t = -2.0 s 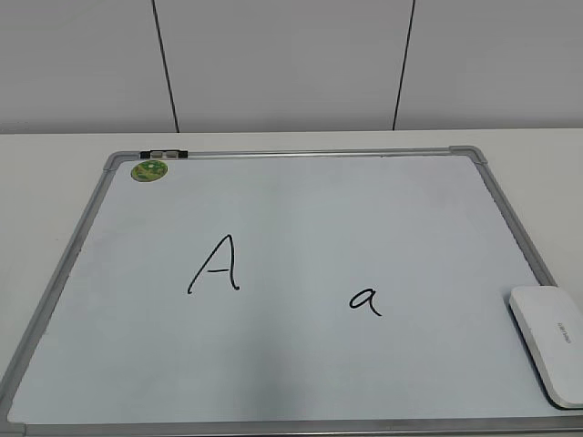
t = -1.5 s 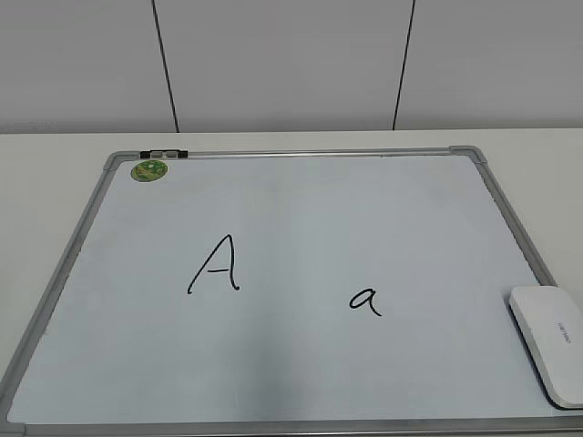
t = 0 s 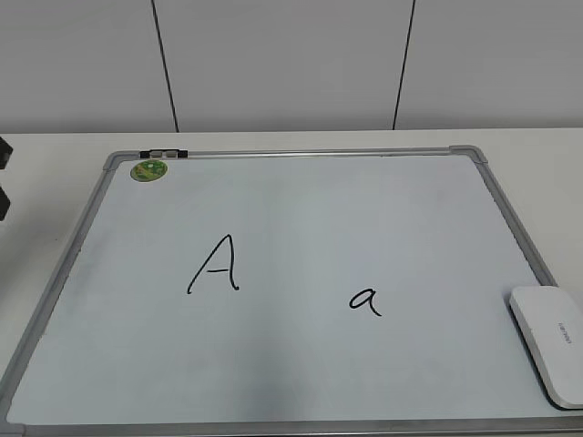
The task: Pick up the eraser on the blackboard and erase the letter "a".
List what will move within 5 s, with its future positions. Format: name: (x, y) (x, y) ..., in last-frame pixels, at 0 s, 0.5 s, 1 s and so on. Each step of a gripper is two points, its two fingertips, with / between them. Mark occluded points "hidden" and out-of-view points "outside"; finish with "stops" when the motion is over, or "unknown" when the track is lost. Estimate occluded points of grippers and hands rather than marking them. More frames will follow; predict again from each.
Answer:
robot's left gripper: outside/(4, 210) (20, 215)/(42, 214) (26, 232)/(47, 231) (39, 266)/(60, 265) (46, 266)/(65, 265) (56, 267)/(62, 266) stops

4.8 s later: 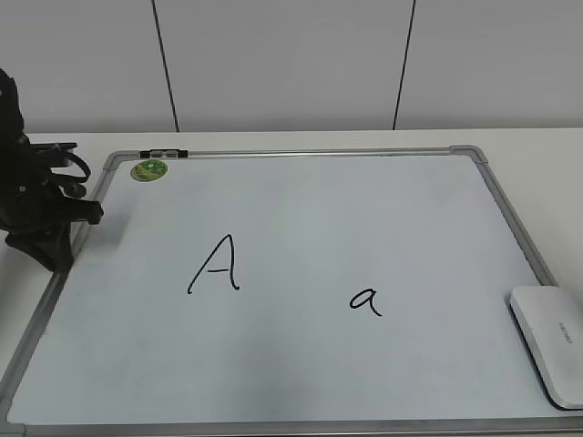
white board eraser: (556, 346) (556, 346) (556, 346) (556, 346) (556, 346) (556, 346) (552, 341) (536, 321) (520, 301) (499, 286) (456, 291)
robot's right gripper: outside outside outside (556, 348)/outside (533, 341)/outside (522, 335)/(581, 338) (526, 337)/(578, 339) (527, 337)/(578, 339) (518, 316)/(569, 321) (461, 276)/(508, 271) (387, 277)/(429, 266)

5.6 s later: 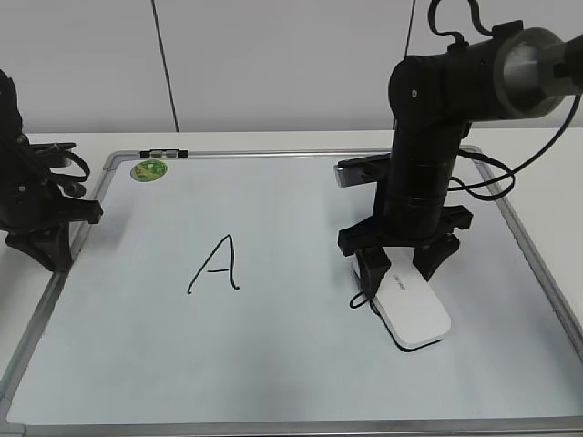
white board eraser: (402, 298) (377, 306) (341, 327) (369, 273) (412, 219) (507, 199) (511, 217) (510, 228) (509, 231) (507, 235) (506, 240)
robot's left gripper: (58, 268)/(62, 268) (58, 268)/(62, 268) (58, 268)/(63, 268) (58, 268)/(63, 268) (58, 268)/(63, 268) (58, 268)/(63, 268) (58, 268)/(63, 268) (58, 268)/(63, 268) (58, 268)/(63, 268) (58, 268)/(63, 268) (47, 252)/(68, 250)
robot's right gripper: (368, 295)/(408, 285) (344, 306)/(383, 293) (311, 324)/(351, 310) (291, 292)/(331, 279) (384, 214)/(425, 202) (478, 194)/(522, 190) (485, 220)/(527, 220) (478, 219)/(519, 220) (480, 231)/(521, 231) (477, 235)/(524, 235) (477, 221)/(529, 221)

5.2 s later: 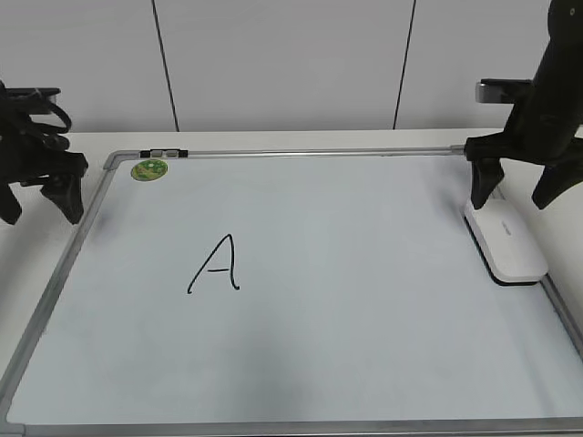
robot's left gripper: (14, 221)/(68, 219) outside/(38, 218) outside outside outside outside outside outside outside outside outside
robot's right gripper: (480, 206)/(534, 207) (499, 155)/(551, 157) (514, 159)/(563, 165) (580, 158)/outside outside outside outside outside outside outside outside

